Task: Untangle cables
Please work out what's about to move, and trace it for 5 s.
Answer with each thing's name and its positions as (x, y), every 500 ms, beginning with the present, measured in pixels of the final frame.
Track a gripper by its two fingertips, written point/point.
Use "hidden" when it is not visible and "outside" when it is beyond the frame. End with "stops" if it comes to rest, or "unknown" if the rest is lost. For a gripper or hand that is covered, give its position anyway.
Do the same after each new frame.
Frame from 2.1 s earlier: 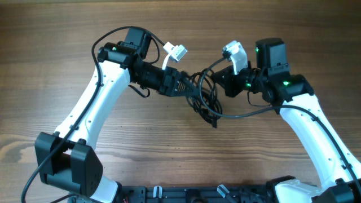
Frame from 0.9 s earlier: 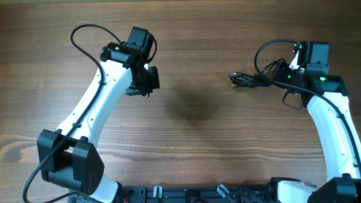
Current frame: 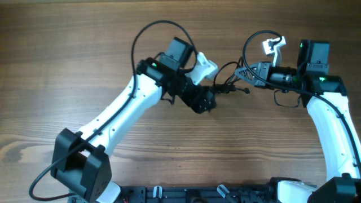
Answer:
short black cable: (230, 81) (231, 82) (230, 82) (224, 80) (219, 77) (240, 79) (261, 82) (278, 85) (292, 88) (306, 91) (309, 92)
thick black cable: (225, 87) (225, 89) (223, 88) (219, 86) (214, 84) (185, 82) (159, 80) (149, 80) stops
black USB cable: (225, 86) (225, 87) (223, 87) (219, 85) (215, 83) (184, 83) (158, 83) (148, 83) stops
robot's left gripper: (199, 89)/(214, 105) (205, 87)/(220, 108) (199, 75)/(217, 97) (203, 81)/(216, 98) (193, 94)/(194, 95) (158, 90)/(159, 90) (136, 93)/(137, 93) (130, 93)/(132, 93) (127, 94)/(137, 92) (128, 93)/(136, 91) (130, 92)/(135, 91)
robot's right gripper: (236, 72)/(236, 72) (236, 72)/(236, 72) (236, 72)/(236, 72) (235, 72)/(236, 72) (236, 72)/(236, 72) (267, 70)/(267, 70) (302, 84)/(302, 84) (301, 74)/(317, 88) (296, 84)/(319, 102) (324, 75)/(350, 94) (315, 85)/(316, 85)

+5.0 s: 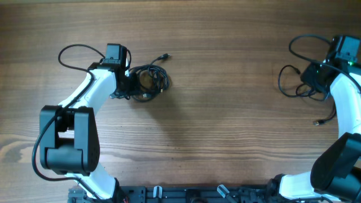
short black cable: (309, 92) (313, 98) (312, 101) (310, 101) (311, 102) (311, 103) (315, 103) (326, 101) (338, 99) hidden (339, 99)
thick black cable: (150, 80) (151, 80) (151, 80) (152, 80) (152, 80) (152, 80) (155, 79) (164, 76) (173, 74) (172, 75) (177, 94)
black USB cable: (149, 83) (150, 83) (150, 83) (151, 83) (151, 83) (151, 83) (154, 82) (163, 80) (173, 77) (173, 78) (176, 98)
robot's left gripper: (130, 92)/(135, 91) (131, 92)/(137, 90) (131, 92)/(137, 90) (132, 91)/(136, 90) (132, 92)/(137, 91) (132, 92)/(137, 90) (132, 92)/(137, 90) (149, 93)/(156, 92) (165, 89)/(178, 89) (156, 81)/(166, 79) (166, 108)/(172, 109)
robot's right gripper: (314, 82)/(314, 83) (318, 104)/(319, 105) (326, 73)/(344, 90) (307, 62)/(309, 63) (306, 84)/(308, 85) (302, 90)/(314, 98) (295, 96)/(300, 99) (329, 84)/(329, 84) (333, 67)/(340, 77) (268, 64)/(282, 75) (226, 76)/(243, 80)

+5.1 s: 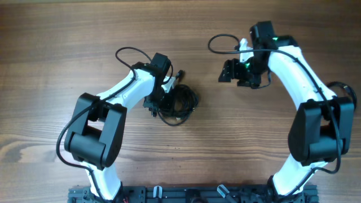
thick black cable: (179, 101) (175, 102) (169, 102) (164, 102) (161, 104) (159, 106) (158, 104) (160, 105) (162, 105) (164, 105) (165, 105)
black USB cable: (177, 105) (174, 106) (168, 105) (163, 104) (159, 106) (156, 108) (155, 107) (157, 108) (159, 108) (161, 109) (162, 108)
robot's left gripper: (164, 111)/(173, 112) (148, 93)/(158, 92) (133, 95)/(144, 92) (149, 94)/(156, 92) (164, 94)/(168, 93) (143, 96)/(146, 95) (145, 100)/(149, 99) (151, 100)/(155, 99) (163, 104)/(171, 104) (168, 102)/(170, 102) (165, 104)/(171, 101)
robot's right gripper: (219, 81)/(236, 84) (193, 95)/(208, 95) (155, 127)/(169, 126) (176, 108)/(190, 110) (185, 98)/(192, 99) (158, 124)/(168, 123) (173, 108)/(178, 108) (176, 101)/(182, 101) (192, 101)/(201, 102) (194, 101)/(205, 102) (217, 95)/(229, 99)

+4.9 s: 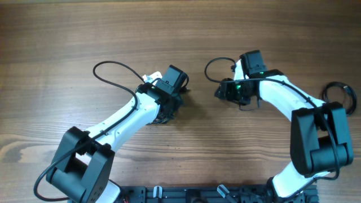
thick black cable: (165, 105) (165, 105) (166, 100) (163, 93) (165, 84) (169, 83) (171, 87) (182, 88) (172, 82) (163, 89) (159, 94)
black USB cable: (162, 108) (162, 108) (163, 103) (159, 94) (160, 85) (164, 83) (165, 86) (179, 83) (182, 84) (166, 89) (157, 94)
robot's left gripper: (165, 104)/(171, 101) (166, 106)/(170, 104) (168, 105)/(168, 105) (156, 78)/(156, 78) (163, 76)/(163, 76) (174, 85)/(174, 85) (177, 86)/(177, 86) (172, 86)/(172, 86) (142, 79)/(142, 79) (140, 82)/(140, 82) (149, 86)/(149, 86)
robot's right gripper: (216, 95)/(227, 99) (217, 95)/(230, 99) (213, 96)/(226, 100) (199, 85)/(202, 89) (188, 89)/(189, 92) (179, 85)/(179, 87) (177, 79)/(178, 82) (197, 80)/(197, 80) (218, 87)/(218, 88) (216, 90)/(226, 98) (187, 100)/(198, 107)

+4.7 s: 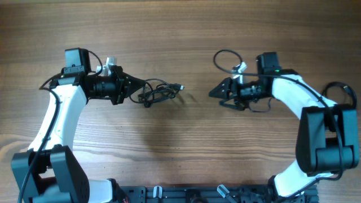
thick black cable: (160, 93) (159, 95) (162, 96) (162, 99) (162, 103) (164, 105) (166, 106) (166, 107) (166, 110) stops
black USB cable: (157, 92) (156, 95) (159, 97) (159, 101) (160, 106) (162, 108) (163, 109) (164, 110) (163, 114) stops
robot's left gripper: (144, 84)/(144, 83) (152, 86)/(152, 86) (157, 82)/(157, 82) (150, 81)/(154, 72) (150, 93)/(158, 88) (157, 109)/(168, 106) (162, 118)/(174, 117) (159, 114)/(169, 114) (162, 116)/(175, 117) (164, 117)/(176, 118) (166, 116)/(178, 118)
robot's right gripper: (210, 95)/(219, 103) (172, 95)/(183, 103) (169, 105)/(170, 105) (176, 111)/(182, 112) (176, 115)/(183, 116) (177, 115)/(182, 115) (175, 112)/(179, 113) (176, 110)/(179, 111) (176, 111)/(178, 112) (176, 112)/(177, 112) (173, 113)/(173, 113)

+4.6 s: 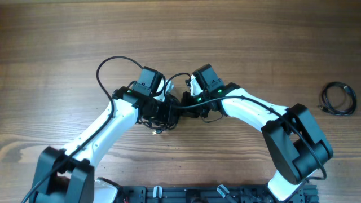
thick black cable: (164, 111) (164, 111) (164, 110) (164, 110) (164, 110) (164, 108) (162, 106) (162, 104) (162, 100) (154, 96) (152, 95)
black USB cable: (161, 116) (163, 115) (164, 114) (164, 114) (164, 114) (164, 112) (166, 110) (168, 108) (169, 101) (162, 95) (159, 94)
robot's left gripper: (164, 114)/(177, 115) (167, 118)/(177, 120) (170, 121)/(173, 122) (168, 121)/(172, 122) (166, 119)/(172, 120) (167, 118)/(167, 118) (157, 116)/(157, 116) (165, 117)/(165, 117) (164, 91)/(164, 91) (150, 78)/(150, 78) (150, 74)/(150, 74)
robot's right gripper: (176, 112)/(176, 113) (172, 113)/(172, 113) (172, 113)/(172, 113) (175, 114)/(175, 115) (175, 115)/(176, 115) (175, 115)/(175, 116) (180, 104)/(180, 104) (191, 98)/(191, 98) (189, 93)/(200, 97) (188, 80)/(195, 88) (180, 106)/(190, 109)

